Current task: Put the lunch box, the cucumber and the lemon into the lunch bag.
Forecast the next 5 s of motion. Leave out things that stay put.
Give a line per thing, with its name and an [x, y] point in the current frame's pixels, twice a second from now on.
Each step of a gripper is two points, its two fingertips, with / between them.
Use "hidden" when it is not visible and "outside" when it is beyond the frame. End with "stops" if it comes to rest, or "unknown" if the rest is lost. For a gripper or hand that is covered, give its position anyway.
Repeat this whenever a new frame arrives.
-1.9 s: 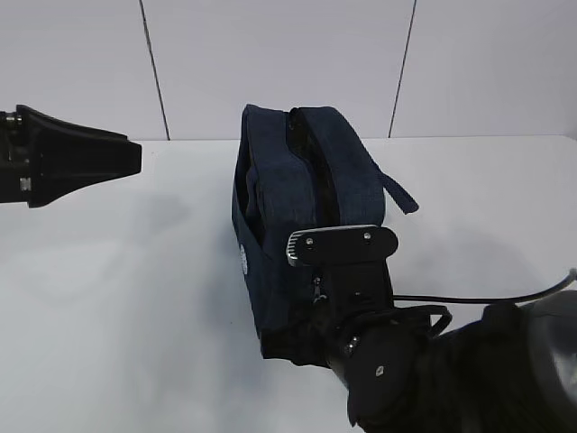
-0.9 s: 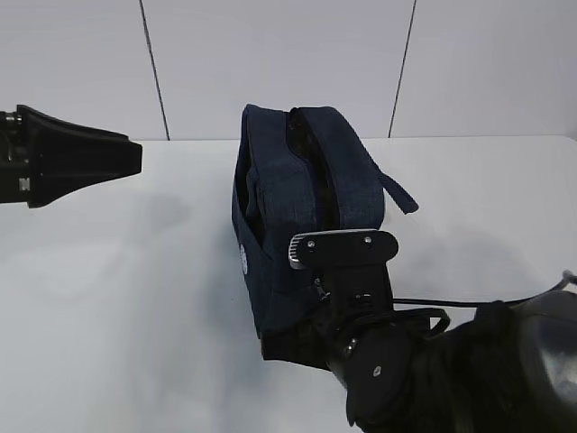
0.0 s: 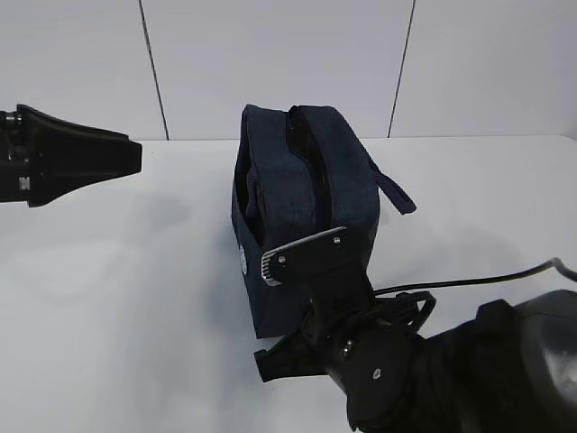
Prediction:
navy lunch bag: [304, 219] [304, 218] [305, 218] [305, 218] [305, 218] [305, 218] [305, 216] [300, 217] [285, 231] [275, 237] [271, 237]
robot's right gripper: [313, 308]/[314, 308] [317, 301]/[317, 301] [316, 301]/[320, 299] [320, 297]/[320, 297] [317, 294]/[318, 294] [337, 289]/[337, 288] [317, 276]/[318, 276] [312, 266]/[313, 265] [274, 269]/[274, 268] [255, 235]/[255, 235] [251, 194]/[251, 193]

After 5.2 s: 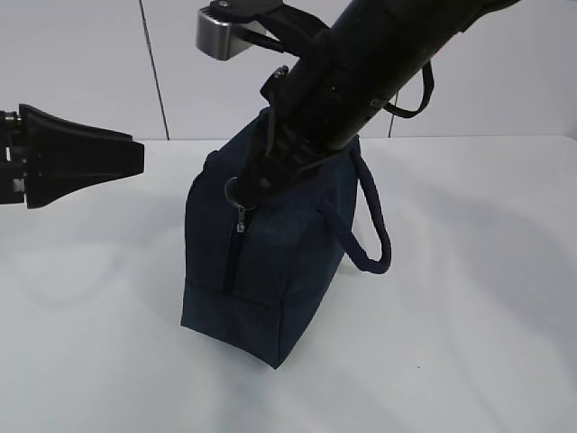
navy lunch bag: [270, 236] [269, 230] [264, 222] [259, 223] [259, 223] [258, 223] [258, 224] [258, 225] stops
robot's left gripper: [132, 150]/[141, 158] [128, 152]/[138, 160] [133, 164]/[143, 171] [134, 161]/[145, 167] [154, 170]/[166, 174] [174, 148]/[189, 151] [184, 156]/[196, 154] [189, 166]/[197, 164] [193, 173]/[193, 173] [193, 177]/[193, 177] [191, 181]/[191, 181]
robot's right gripper: [250, 189]/[250, 189] [260, 169]/[260, 169] [244, 146]/[244, 146] [241, 139]/[241, 139] [241, 139]/[241, 139] [243, 140]/[243, 140] [244, 141]/[244, 141] [245, 142]/[245, 142] [245, 143]/[246, 142] [246, 143]/[246, 143] [245, 133]/[246, 133]

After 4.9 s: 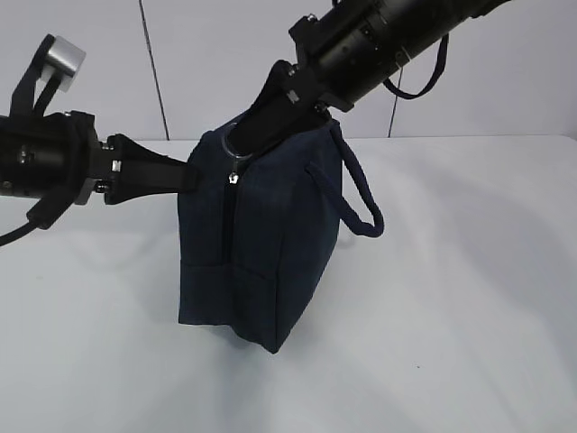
navy lunch bag: [257, 228] [253, 226] [251, 229] [250, 234] [249, 240] [247, 245] [239, 246] [230, 245] stops
robot's left gripper: [191, 180]/[191, 180] [189, 186]/[189, 186] [187, 190]/[187, 190] [184, 203]/[184, 203] [181, 224]/[182, 224] [178, 238]/[178, 238] [161, 242]/[161, 242] [147, 239]/[148, 240] [141, 246]/[141, 246] [140, 213]/[156, 215] [101, 76]/[127, 75]
robot's right gripper: [246, 137]/[246, 137] [245, 112]/[245, 112] [268, 112]/[269, 111] [275, 119]/[276, 119] [282, 116]/[283, 115] [281, 115]/[282, 115] [285, 91]/[285, 91] [287, 102]/[288, 102] [285, 113]/[285, 114] stops

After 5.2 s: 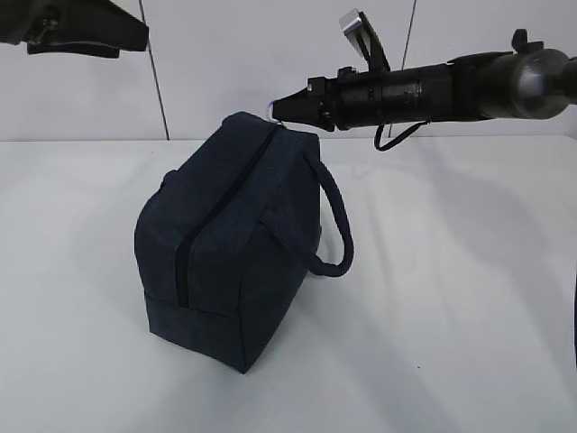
navy lunch bag: [230, 242] [229, 242] [229, 242] [229, 242] [228, 241] [226, 229] [221, 206] [214, 194] [210, 187] [209, 186] [209, 181]
robot's left gripper: [122, 47]/[144, 40] [188, 77]/[211, 75] [213, 114]/[237, 115] [227, 116]/[243, 116] [237, 120]/[239, 120] [240, 111]/[242, 111] [243, 88]/[244, 88] [246, 78]/[247, 78] [240, 65]/[241, 65] [238, 66]/[239, 66] [234, 65]/[235, 65]
robot's right gripper: [284, 111]/[284, 111] [285, 111]/[285, 111] [285, 111]/[285, 111] [285, 111]/[285, 111] [285, 111]/[285, 111] [287, 110]/[287, 110] [284, 108]/[285, 108] [284, 107]/[285, 107] [282, 105]/[282, 105] [284, 102]/[285, 102] [289, 91]/[289, 91]

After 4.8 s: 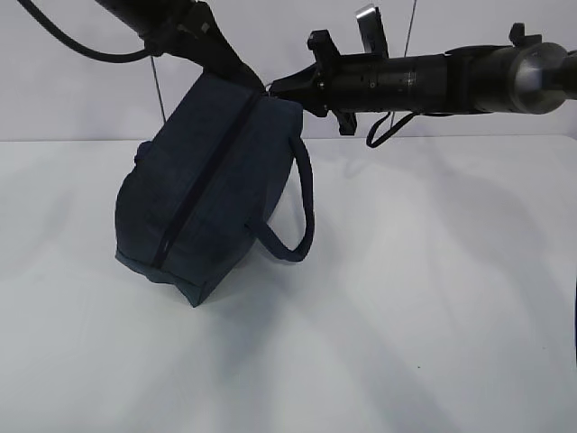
navy lunch bag: [208, 185] [209, 175] [205, 188] [202, 202] [198, 214] [193, 215] stops
robot's left gripper: [235, 66]/[236, 67] [234, 62]/[235, 62] [235, 60]/[236, 60] [239, 72]/[240, 72] [242, 104]/[243, 104] [221, 104]/[233, 107] [182, 73]/[206, 76] outside outside outside outside
robot's right gripper: [286, 93]/[286, 93] [302, 94]/[303, 95] [301, 85]/[307, 97] [283, 56]/[295, 83] [278, 34]/[295, 51] [294, 45]/[316, 57] [327, 27]/[355, 32] outside [454, 11]/[505, 6] outside outside

